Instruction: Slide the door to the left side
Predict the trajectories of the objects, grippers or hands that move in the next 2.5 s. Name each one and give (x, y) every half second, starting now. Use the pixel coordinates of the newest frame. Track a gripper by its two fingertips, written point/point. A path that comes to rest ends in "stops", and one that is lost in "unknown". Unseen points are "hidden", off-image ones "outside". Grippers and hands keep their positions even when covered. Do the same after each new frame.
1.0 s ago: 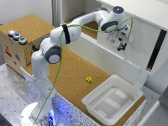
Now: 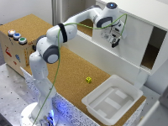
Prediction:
white sliding cabinet door: (120, 33) (118, 32) (117, 31) (115, 30) (113, 29) (109, 28)
gripper: (116, 37)/(114, 35) (114, 36)/(112, 34) (113, 35)/(110, 34) (111, 34)/(109, 33) (112, 35)/(104, 30) (108, 32)/(101, 28)

